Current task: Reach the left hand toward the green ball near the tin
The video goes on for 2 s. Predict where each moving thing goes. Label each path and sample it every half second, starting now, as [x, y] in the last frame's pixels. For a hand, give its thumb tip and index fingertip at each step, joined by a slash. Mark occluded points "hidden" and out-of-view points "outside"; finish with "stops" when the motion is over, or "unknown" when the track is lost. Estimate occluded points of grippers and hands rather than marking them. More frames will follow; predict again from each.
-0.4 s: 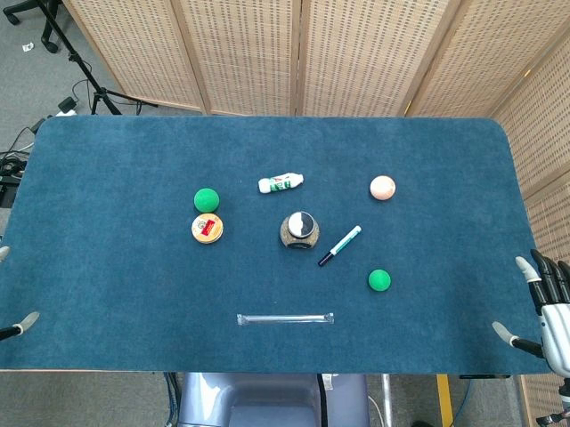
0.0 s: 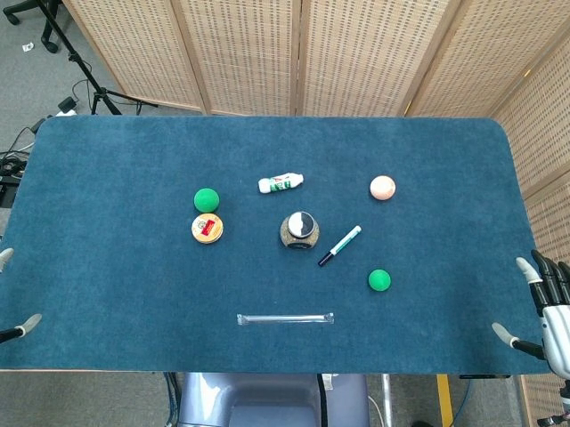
left robot hand: [39, 316]/[12, 250] [63, 296]/[46, 230] [107, 230]/[116, 191] [158, 227]/[168, 194] [189, 225]/[199, 196]
right robot hand: [494, 325]/[518, 260] [496, 324]/[521, 258] [492, 320]/[515, 254] [493, 315]/[515, 251] [493, 312]/[516, 249]

